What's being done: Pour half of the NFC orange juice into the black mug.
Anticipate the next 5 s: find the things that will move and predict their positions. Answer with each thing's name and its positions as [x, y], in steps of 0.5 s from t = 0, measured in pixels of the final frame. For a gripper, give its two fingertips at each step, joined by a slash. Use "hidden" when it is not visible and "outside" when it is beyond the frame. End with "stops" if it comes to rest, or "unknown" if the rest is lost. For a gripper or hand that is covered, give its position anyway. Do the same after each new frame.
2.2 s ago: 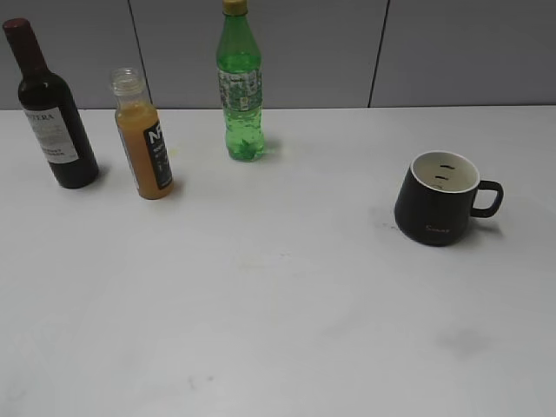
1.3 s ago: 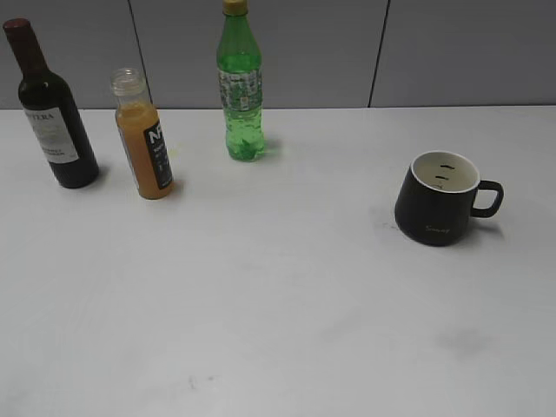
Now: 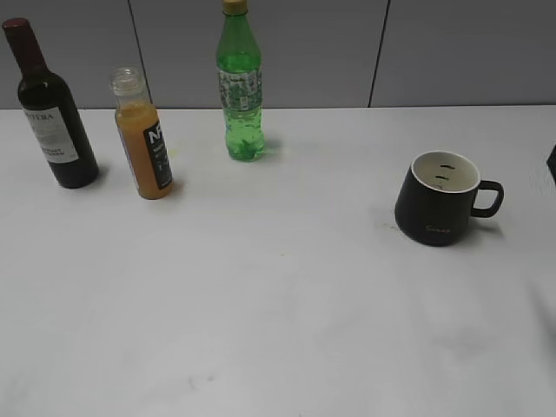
black mug: [444, 198] [444, 198] [444, 198] [444, 198] [443, 197] [443, 196] [442, 198] [442, 199] [441, 200] [363, 200] [294, 205]
robot's right gripper: outside [528, 244]/outside [531, 222]/outside [517, 217]/outside [511, 206]/outside [505, 201]/outside [496, 190]/[546, 192] [494, 188]/[520, 189] [495, 185]/[498, 185] [442, 131]/[445, 130] [342, 162]/[344, 162]

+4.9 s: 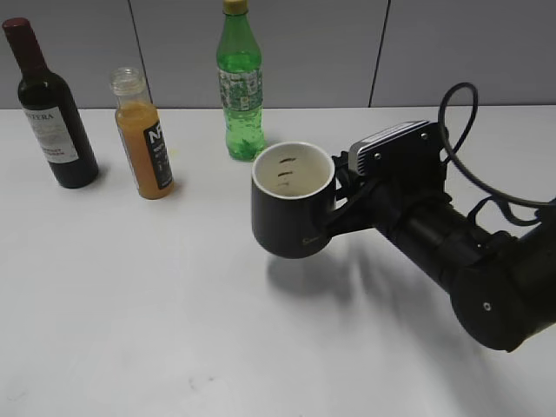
black mug: [298, 200] [274, 230] [271, 240] [275, 242] [275, 243] [272, 243] stops
robot's right gripper: [353, 154]/[356, 153] [320, 186]/[323, 185] [317, 191]/[320, 190] [319, 201]/[328, 198] [312, 212]/[352, 199] [319, 223]/[363, 208] [374, 256]/[425, 236] [372, 251]/[423, 226] [427, 315]/[476, 280] outside outside

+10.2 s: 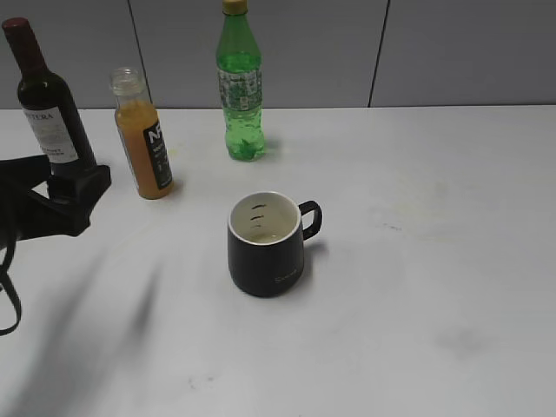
NFC orange juice bottle: [142, 136] [142, 136] [142, 136] [142, 136] [142, 136] [147, 135] [145, 140] [149, 138] [169, 130] [186, 145] [194, 148]
robot's left gripper: [43, 156]/[99, 172] [94, 152]/[144, 166] [111, 154]/[159, 164] [119, 149]/[166, 157] [135, 144]/[178, 153] [152, 144]/[182, 150] [153, 145]/[183, 152] [145, 138]/[176, 147] [181, 134]/[208, 155] [191, 145]/[215, 171] [194, 140]/[213, 172]

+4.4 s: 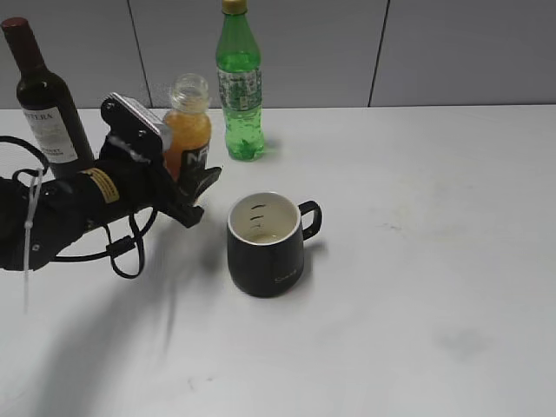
NFC orange juice bottle: [185, 144] [193, 148] [200, 148] [202, 138] [207, 138] [213, 143] [217, 146] stops
robot's left gripper: [191, 144]/[216, 169] [194, 140]/[213, 172] [198, 127]/[214, 162] [200, 114]/[215, 150] [205, 106]/[220, 141] [208, 110]/[220, 144] [211, 108]/[218, 142] [215, 103]/[220, 137] stops

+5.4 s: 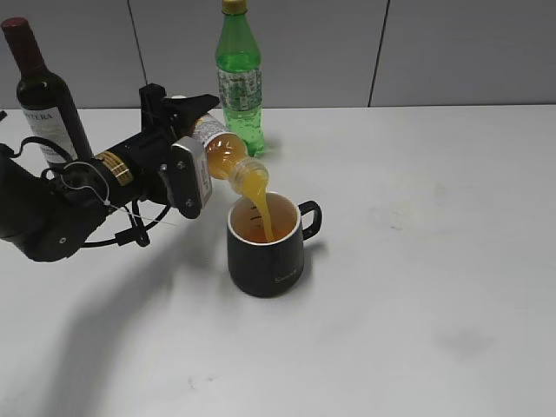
NFC orange juice bottle: [218, 146] [218, 146] [218, 146] [218, 146] [218, 145] [217, 142] [201, 125] [177, 119] [158, 133] [151, 144] [149, 147]
robot's left gripper: [215, 100]/[218, 133] [215, 99]/[217, 131] [215, 98]/[216, 130] [215, 99]/[216, 130] [215, 98]/[216, 129] [215, 97]/[216, 128] [204, 95]/[222, 130] [185, 114]/[214, 129] [162, 141]/[192, 149] [157, 151]/[190, 160] [152, 146]/[193, 158]

